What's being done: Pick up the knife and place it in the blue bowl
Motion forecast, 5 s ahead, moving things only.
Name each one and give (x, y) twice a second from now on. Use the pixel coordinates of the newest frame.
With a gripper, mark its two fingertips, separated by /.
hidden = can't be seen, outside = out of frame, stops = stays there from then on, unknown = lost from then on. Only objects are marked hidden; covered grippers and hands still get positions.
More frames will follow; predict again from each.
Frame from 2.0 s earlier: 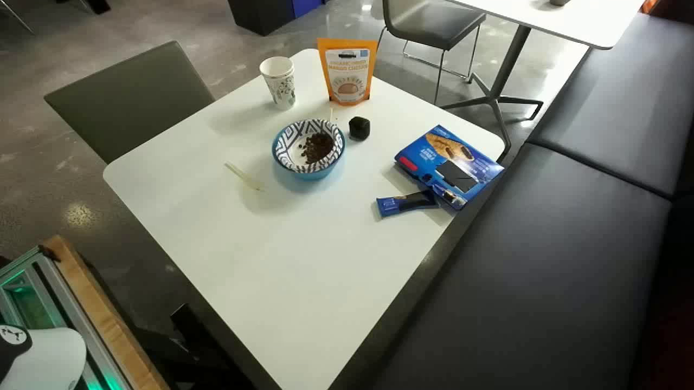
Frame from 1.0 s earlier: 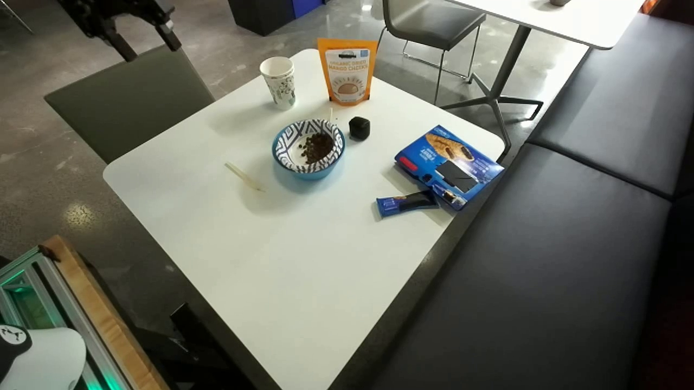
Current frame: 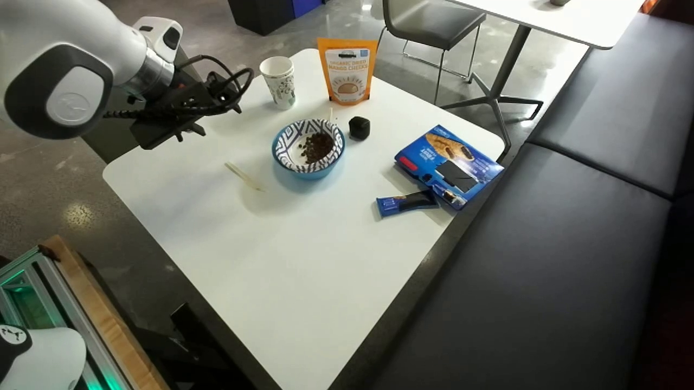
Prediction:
pale plastic knife: (245, 178) (245, 178) (245, 178) (245, 178) (245, 178) (245, 178) (244, 175) (247, 136) (249, 97) (255, 86) (274, 97)
gripper: (237, 109)/(204, 131) (238, 110)/(206, 132) (243, 127)/(215, 152) (226, 143)/(200, 167) (236, 148)/(211, 171) (238, 160)/(224, 174) (233, 168)/(229, 171) (221, 133)/(217, 135) (226, 63)/(221, 65) (239, 48)/(235, 49) (261, 53)/(257, 54)

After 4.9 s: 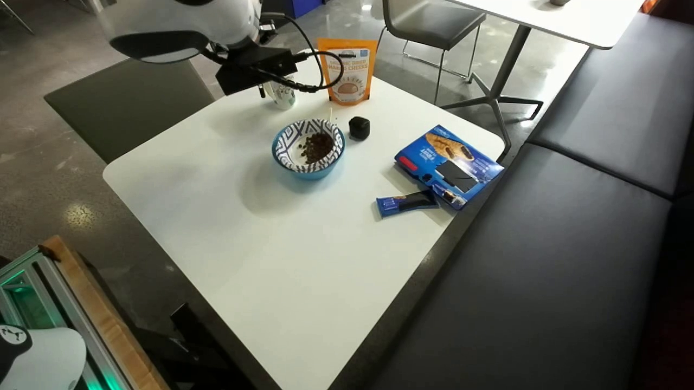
pale plastic knife: (269, 92) (286, 109) (297, 126) (301, 131) (303, 132) (304, 131) (305, 132) (305, 135) hidden hidden hidden
gripper: (255, 49)/(250, 51) (269, 59)/(264, 60) (280, 69)/(275, 70) (285, 69)/(281, 70) (288, 72)/(284, 73) (291, 70)/(287, 71) (292, 72)/(287, 73) (293, 84)/(289, 84) (293, 97)/(288, 98) (292, 105)/(288, 106) (293, 112)/(289, 112)

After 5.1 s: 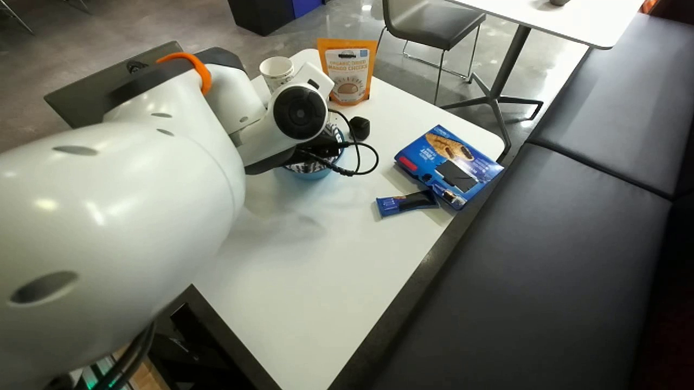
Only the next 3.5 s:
gripper: (293, 113)/(288, 113) (291, 123)/(287, 124) (294, 119)/(282, 122) (281, 92)/(250, 103) (263, 69)/(225, 82) (251, 79)/(207, 88) (254, 126)/(208, 127) unknown

